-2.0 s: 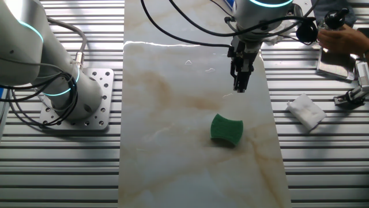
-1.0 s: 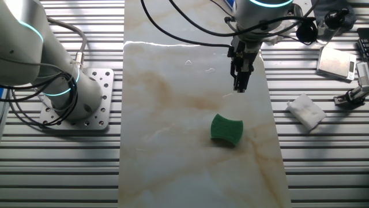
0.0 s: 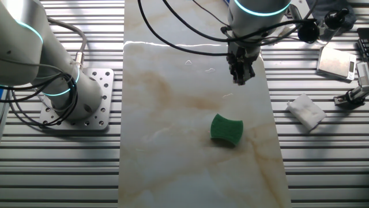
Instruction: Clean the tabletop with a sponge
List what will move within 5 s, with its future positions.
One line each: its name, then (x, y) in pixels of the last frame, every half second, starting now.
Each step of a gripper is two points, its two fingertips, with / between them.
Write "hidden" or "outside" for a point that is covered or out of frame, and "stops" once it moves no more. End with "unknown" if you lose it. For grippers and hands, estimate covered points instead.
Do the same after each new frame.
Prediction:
gripper: (233, 68)/(237, 82) (234, 75)/(235, 76) (235, 76)/(235, 76) (234, 76)/(234, 76) (231, 95)/(231, 95) (229, 120)/(229, 120) stops

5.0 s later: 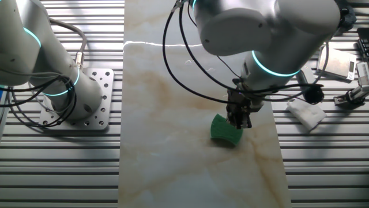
gripper: (229, 122)/(229, 122) (229, 122)/(229, 122) (235, 130)/(235, 130) (234, 131)/(234, 131) (235, 131)/(235, 131) (234, 131)/(234, 131) (234, 128)/(233, 131) (233, 122)/(232, 139) (232, 120)/(231, 138) (233, 117)/(231, 141) (233, 118)/(230, 141)

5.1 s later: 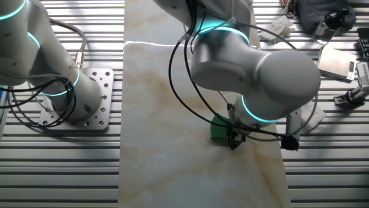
green sponge: (226, 129) (225, 128) (225, 128) (225, 126) (225, 124) (225, 122) (226, 119) (231, 118) (236, 118) (239, 119) (242, 119)
gripper: (233, 118)/(230, 141) (232, 122)/(230, 139) (232, 122)/(230, 139) (231, 125)/(230, 136) (231, 122)/(230, 131) (231, 120)/(230, 130) (232, 118)/(231, 127) (235, 115)/(234, 124) (245, 118)/(245, 126) (254, 119)/(254, 127) (255, 118)/(255, 127)

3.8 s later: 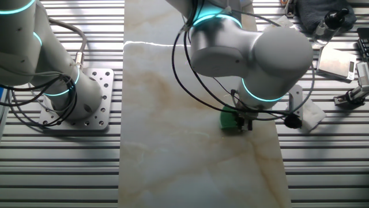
green sponge: (235, 118) (238, 119) (241, 119) (244, 120) (247, 120) stops
gripper: (241, 116)/(240, 125) (254, 119)/(254, 127) stops

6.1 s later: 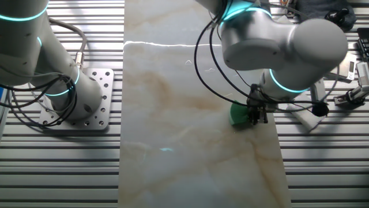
green sponge: (244, 113) (242, 109) (240, 107) (239, 105) (238, 103) (238, 103) (238, 105) stops
gripper: (248, 110)/(248, 117) (245, 105)/(246, 113) (245, 104)/(245, 112) (243, 102)/(243, 110) stops

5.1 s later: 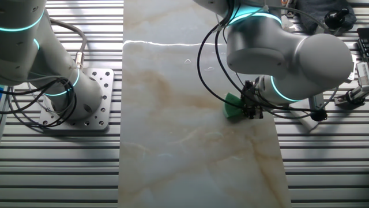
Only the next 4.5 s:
green sponge: (239, 106) (239, 106) (239, 106) (238, 104) (236, 102) stops
gripper: (242, 102)/(243, 110) (242, 102)/(243, 110) (242, 102)/(243, 110) (242, 102)/(243, 110) (239, 97)/(239, 104) stops

